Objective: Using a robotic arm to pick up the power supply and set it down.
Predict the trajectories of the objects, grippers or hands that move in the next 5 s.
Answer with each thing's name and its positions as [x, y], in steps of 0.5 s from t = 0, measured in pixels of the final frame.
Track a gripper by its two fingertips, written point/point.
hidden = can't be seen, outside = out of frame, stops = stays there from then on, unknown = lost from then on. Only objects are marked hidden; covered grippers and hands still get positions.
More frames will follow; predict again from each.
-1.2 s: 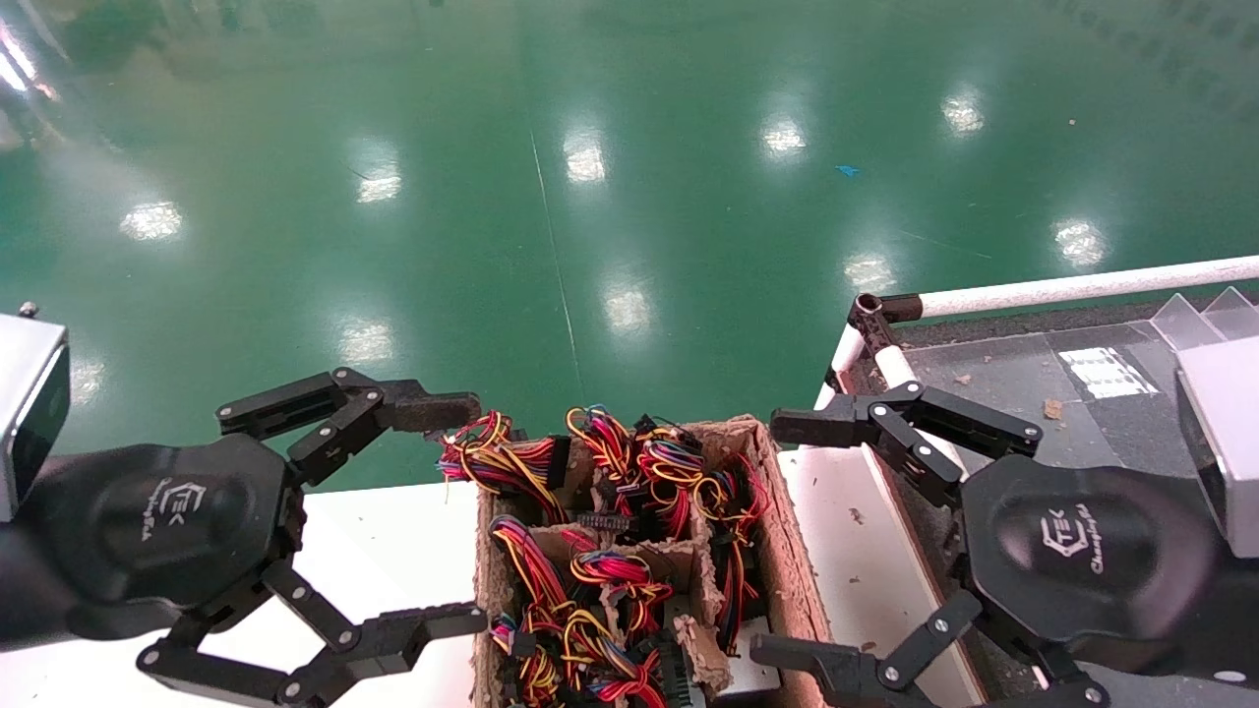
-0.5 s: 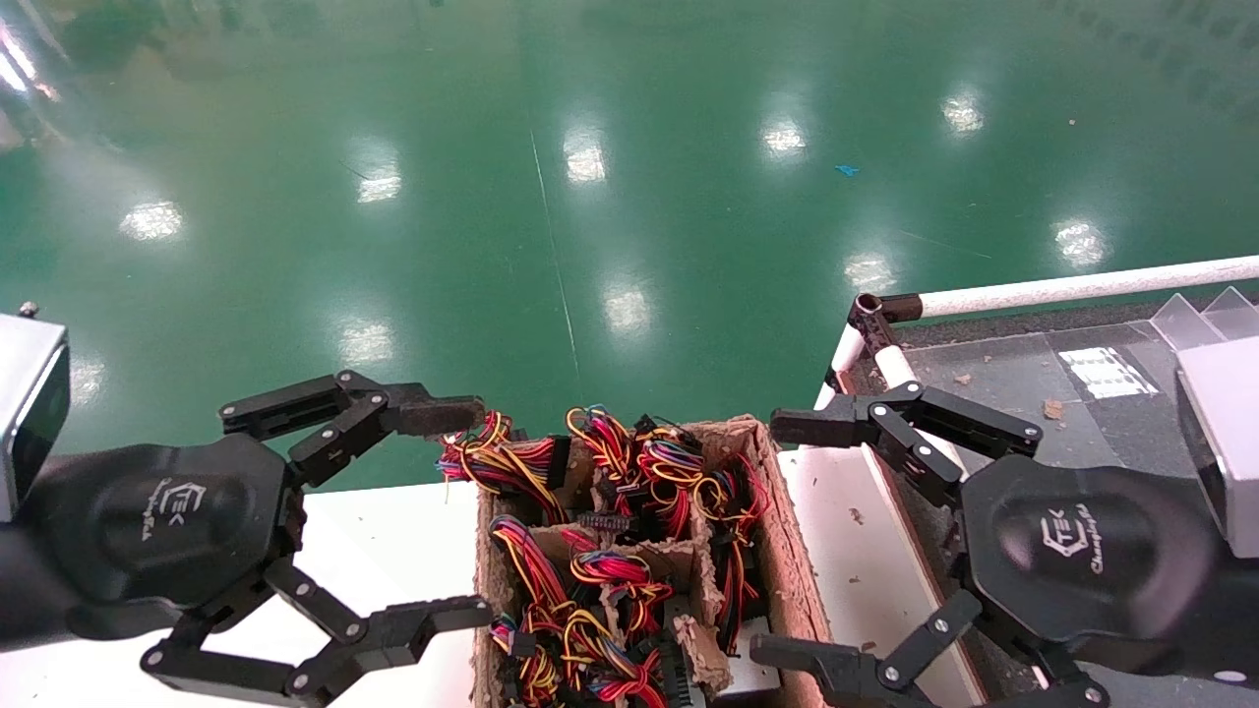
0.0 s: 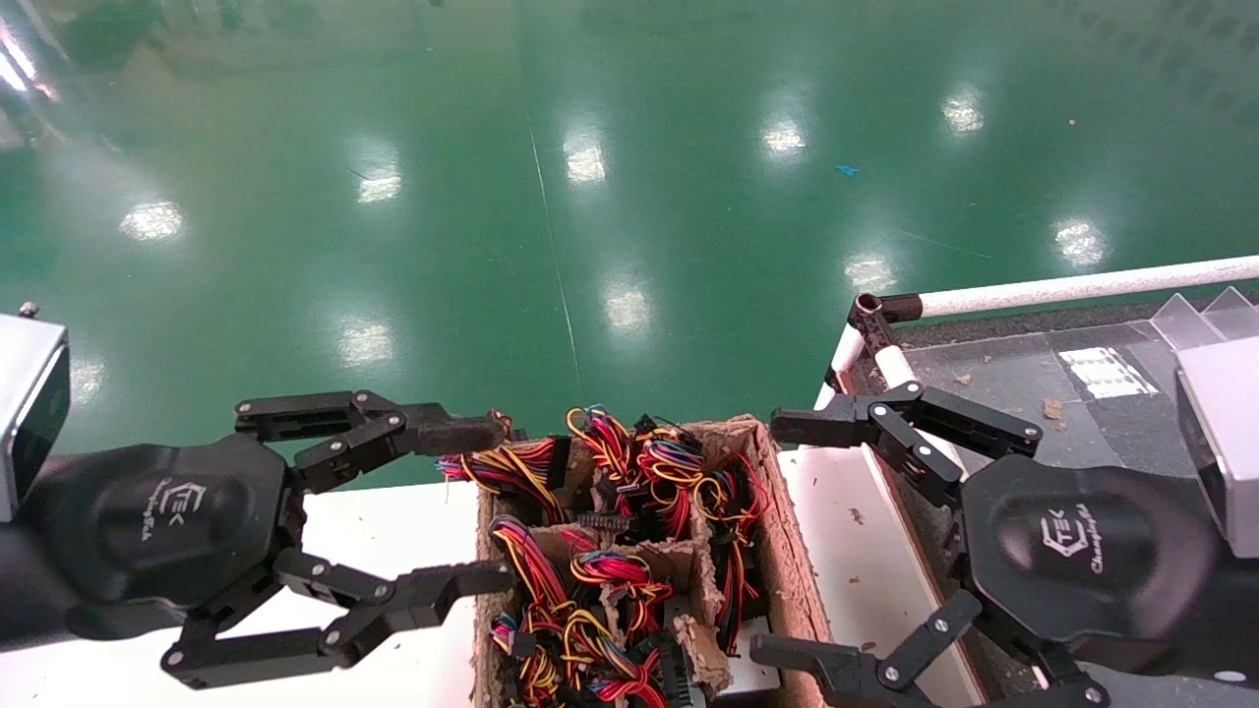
robot's left gripper: [264, 587]/[291, 431] [295, 537]/[306, 465] [305, 507]/[307, 490] [304, 508]/[307, 489] [293, 540]/[305, 462] [263, 588]/[291, 430] [236, 618]/[276, 413] stops
robot's right gripper: [688, 584]/[715, 410] [688, 584]/[715, 410] [688, 584]/[715, 410] [694, 572]/[721, 405] [717, 556]/[743, 429] [713, 549]/[729, 449] [695, 531]/[701, 439] [689, 524]/[690, 446] [685, 507]/[686, 460] [687, 491]/[687, 476] [680, 468]/[680, 459]

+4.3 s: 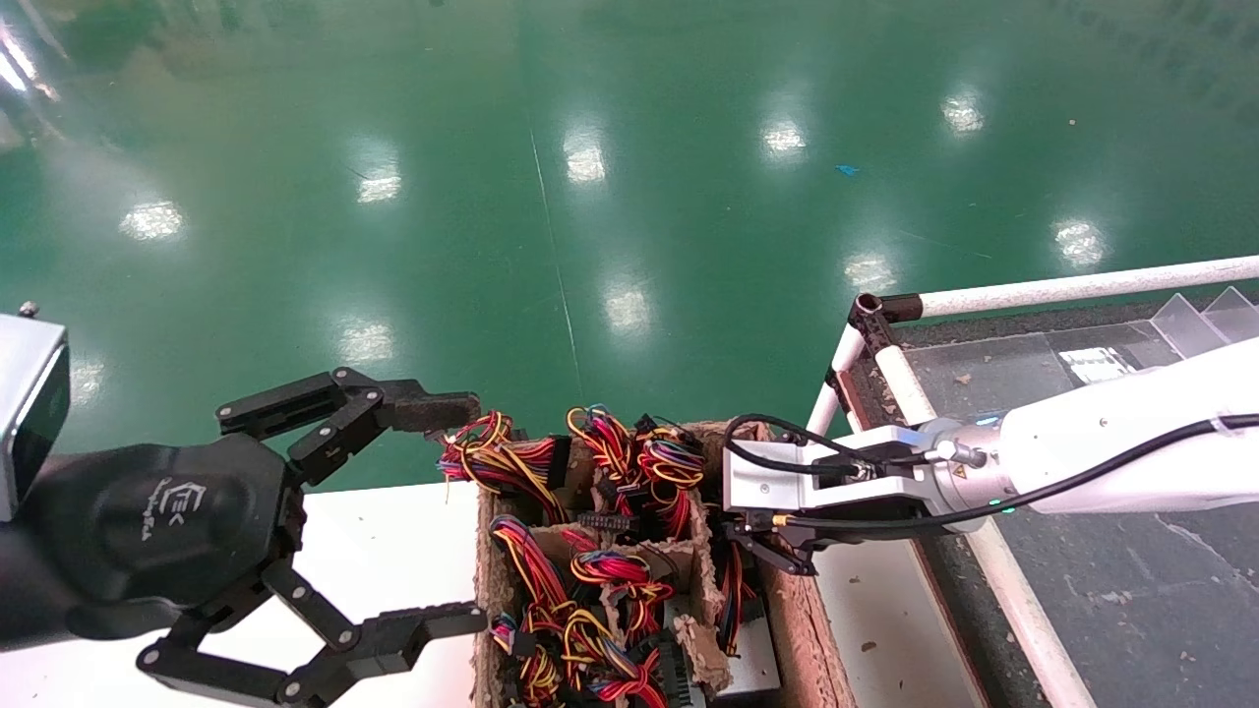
grey power supply with coloured cables: [740, 608] [740, 597] [740, 587] [740, 576] [742, 512] [757, 432] [851, 345] [1107, 274] [1095, 333] [1011, 317] [968, 301]
robot's right gripper: [686, 496]/[686, 472] [685, 480]/[685, 471] [675, 443]/[676, 435] [682, 376]/[682, 367] [670, 302]/[670, 291] [717, 181]/[719, 166] [913, 48]/[918, 33] [1185, 18]/[1195, 5] [1154, 116]/[1162, 106] [1063, 122]/[1069, 113] [995, 105]/[1000, 96]

